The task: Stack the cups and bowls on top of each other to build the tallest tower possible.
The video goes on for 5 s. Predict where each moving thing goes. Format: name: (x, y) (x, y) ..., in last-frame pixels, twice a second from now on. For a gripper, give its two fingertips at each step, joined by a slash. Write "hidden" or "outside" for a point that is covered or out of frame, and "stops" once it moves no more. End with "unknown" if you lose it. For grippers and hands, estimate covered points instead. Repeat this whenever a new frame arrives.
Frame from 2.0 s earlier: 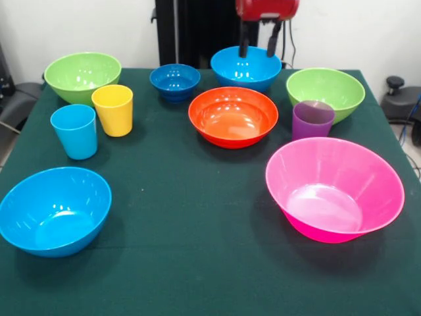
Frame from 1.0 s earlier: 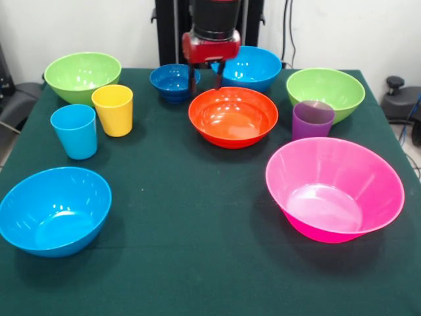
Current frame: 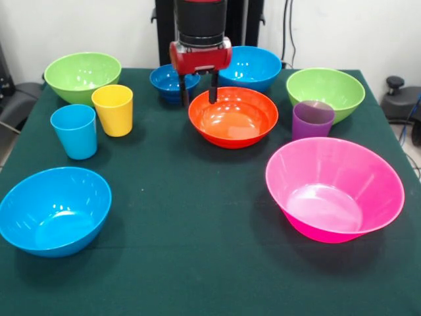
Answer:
orange bowl: (233, 117) (233, 117) (233, 117) (232, 118) (234, 119) (239, 121) (243, 129) (227, 142) (203, 153) (198, 151) (222, 143)
gripper: (213, 103)/(192, 106) (209, 117)/(189, 121) (207, 126)/(188, 131) (213, 132)/(194, 138) (206, 136)/(200, 138) (210, 136)/(205, 137) (216, 138)/(215, 138) (195, 148)/(195, 148) (159, 160)/(159, 160) (152, 157)/(152, 157) (166, 146)/(166, 146)

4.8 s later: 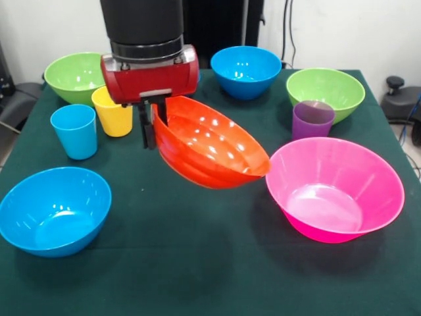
orange bowl: (209, 143) (255, 144) (313, 156) (342, 169) (338, 179) (341, 189) (334, 194) (332, 193) stops
gripper: (159, 149)/(159, 149) (193, 147)/(192, 147) (268, 161)/(268, 161) (308, 177)/(308, 177) (300, 188)/(300, 188) (302, 200)/(302, 200) (317, 203)/(301, 210) (322, 185)/(293, 195) (303, 161)/(271, 171) (227, 168)/(194, 175) (153, 169)/(123, 176)

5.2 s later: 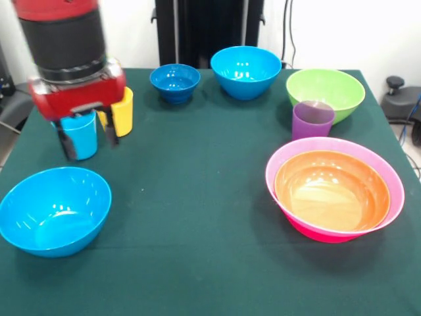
gripper: (122, 154)/(92, 163) (60, 121)/(29, 131) (41, 108)/(11, 118) (69, 108)/(43, 119) (82, 113)/(58, 125) (88, 121)/(65, 134) (95, 125)/(73, 138) (100, 135)/(78, 148) (107, 143)/(85, 157) (106, 144)/(84, 157) (97, 142)/(75, 155)

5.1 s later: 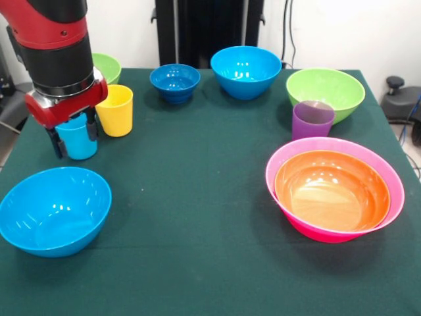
gripper: (94, 141)/(72, 154) (83, 137)/(60, 150) (56, 119)/(31, 129) (53, 110)/(29, 121) (61, 117)/(38, 128) (71, 128)/(50, 139) (82, 134)/(61, 145) (95, 140)/(77, 152) (97, 140)/(79, 152) (83, 134)/(63, 146) (67, 126)/(45, 137)

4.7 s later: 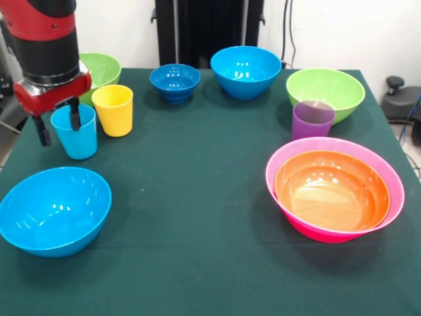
light blue cup: (76, 132) (76, 132) (76, 132) (76, 132) (76, 132) (77, 131) (77, 132) (74, 132) (70, 129) (64, 124) (59, 118)
gripper: (78, 132)/(58, 143) (65, 125)/(43, 135) (73, 121)/(52, 132) (81, 122)/(60, 133) (81, 124)/(61, 135) (90, 128)/(71, 140) (89, 136)/(70, 147) (87, 138)/(68, 150) (84, 137)/(65, 148) (77, 132)/(58, 143) (70, 123)/(51, 133)

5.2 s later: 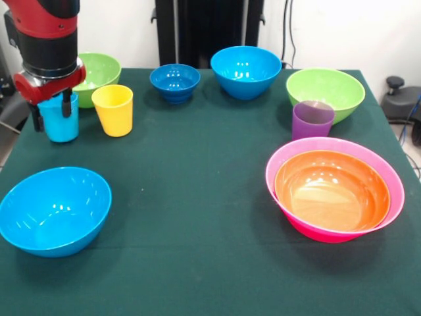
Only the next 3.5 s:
gripper: (68, 119)/(49, 129) (63, 112)/(43, 122) (63, 112)/(43, 122) (63, 112)/(44, 122) (62, 110)/(43, 119) (63, 109)/(45, 119) (68, 113)/(50, 123) (75, 121)/(59, 131)

